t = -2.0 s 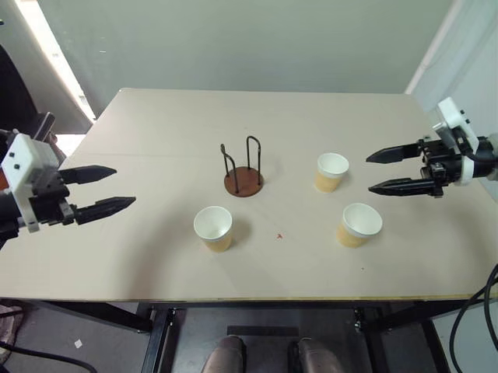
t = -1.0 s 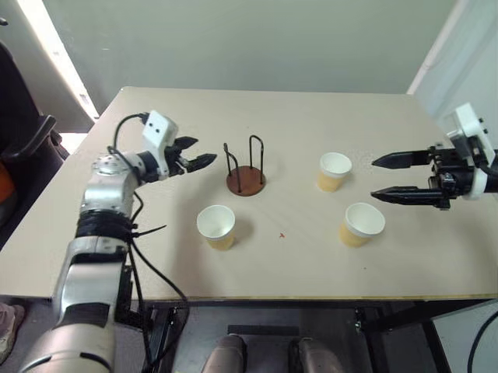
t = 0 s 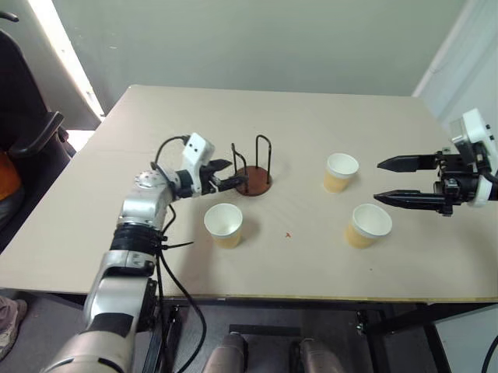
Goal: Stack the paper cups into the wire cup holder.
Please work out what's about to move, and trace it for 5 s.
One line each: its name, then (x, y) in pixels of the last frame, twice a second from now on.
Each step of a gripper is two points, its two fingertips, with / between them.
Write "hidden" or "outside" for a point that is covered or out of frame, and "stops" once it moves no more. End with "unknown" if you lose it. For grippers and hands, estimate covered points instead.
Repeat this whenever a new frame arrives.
wire cup holder with wooden base: (252, 169) (252, 169) (249, 169) (296, 194) (300, 228) (299, 233) (299, 233) (298, 233) (295, 234) (292, 234) (290, 235)
yellow and white paper cup: (368, 226) (368, 226) (370, 226) (370, 226) (370, 226) (370, 225) (370, 226) (368, 226) (364, 224) (353, 218) (331, 205)
yellow and white paper cup: (224, 225) (225, 225) (227, 225) (227, 225) (227, 225) (227, 225) (227, 226) (224, 227) (220, 228) (217, 230) (213, 231)
left gripper: (233, 162)/(248, 179) (251, 162)/(266, 176) (254, 162)/(255, 165) (301, 187)/(302, 190) (308, 221)/(307, 225) (300, 224)/(305, 241) (286, 219)/(292, 248) (274, 210)/(276, 240) (239, 194)/(244, 231) (205, 185)/(214, 228) (205, 188)/(215, 230)
right gripper: (377, 166)/(373, 197) (375, 169)/(371, 199) (378, 168)/(373, 198) (375, 171)/(371, 202) (363, 213)/(364, 247) (359, 211)/(361, 244) (360, 212)/(362, 244) (362, 217)/(365, 248) (361, 222)/(360, 245) (357, 219)/(349, 233) (339, 206)/(332, 222)

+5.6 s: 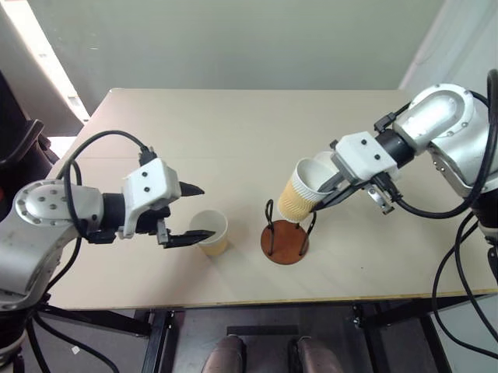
yellow and white paper cup: (306, 190) (288, 226) (287, 224) (286, 225) (286, 225) (284, 225) stops
yellow and white paper cup: (328, 171) (327, 171) (324, 170) (324, 171) (323, 168) (308, 162) (293, 179) (289, 199) (287, 210) (284, 219) (282, 220)
left gripper: (205, 192)/(216, 232) (210, 181)/(223, 219) (227, 146)/(245, 181) (232, 153)/(249, 188) (222, 157)/(239, 192) (221, 163)/(236, 200) (223, 171)/(237, 209) (222, 177)/(236, 214) (206, 174)/(215, 213) (190, 174)/(191, 214) (208, 201)/(203, 230)
right gripper: (317, 191)/(311, 210) (298, 191)/(315, 218) (310, 157)/(317, 190) (319, 164)/(318, 189) (321, 166)/(318, 178) (315, 163)/(312, 174) (304, 184)/(303, 195) (298, 203)/(304, 212) (277, 186)/(288, 211) (251, 159)/(263, 206) (255, 159)/(260, 207)

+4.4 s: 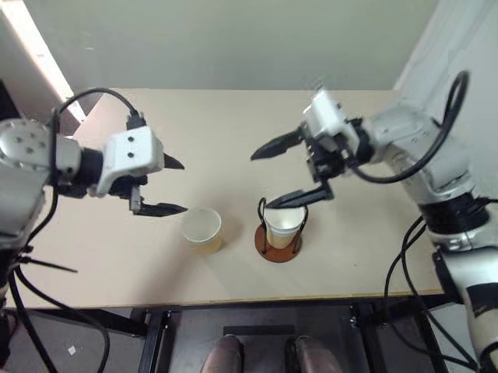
wire cup holder with wooden base: (280, 233) (278, 234) (278, 234) (282, 234) (287, 235) (291, 235) (295, 235) (295, 235) (289, 235) (279, 232) (278, 232)
yellow and white paper cup: (283, 225) (282, 225) (282, 225) (286, 226) (291, 226) (296, 226) (299, 226) (299, 226) (293, 226) (282, 223) (280, 224)
yellow and white paper cup: (284, 219) (282, 220) (282, 220) (287, 220) (291, 221) (296, 221) (300, 221) (300, 221) (294, 221) (282, 218) (281, 218)
yellow and white paper cup: (202, 230) (201, 232) (196, 232) (227, 219) (258, 206) (284, 197) (300, 211) (300, 215) (295, 216) (283, 213) (281, 213)
left gripper: (185, 168)/(188, 209) (209, 199)/(202, 233) (205, 210)/(206, 218) (238, 195)/(239, 203) (271, 180)/(271, 189) (299, 171)/(299, 180) (310, 180)/(302, 193) (304, 164)/(286, 196) (186, 177)/(188, 207) (134, 199)/(147, 225) (117, 202)/(136, 226)
right gripper: (251, 159)/(265, 206) (254, 160)/(259, 208) (261, 156)/(265, 204) (303, 159)/(303, 207) (344, 161)/(342, 209) (378, 163)/(374, 211) (376, 165)/(371, 212) (367, 173)/(366, 220) (385, 181)/(374, 204) (389, 150)/(381, 179) (386, 153)/(375, 182)

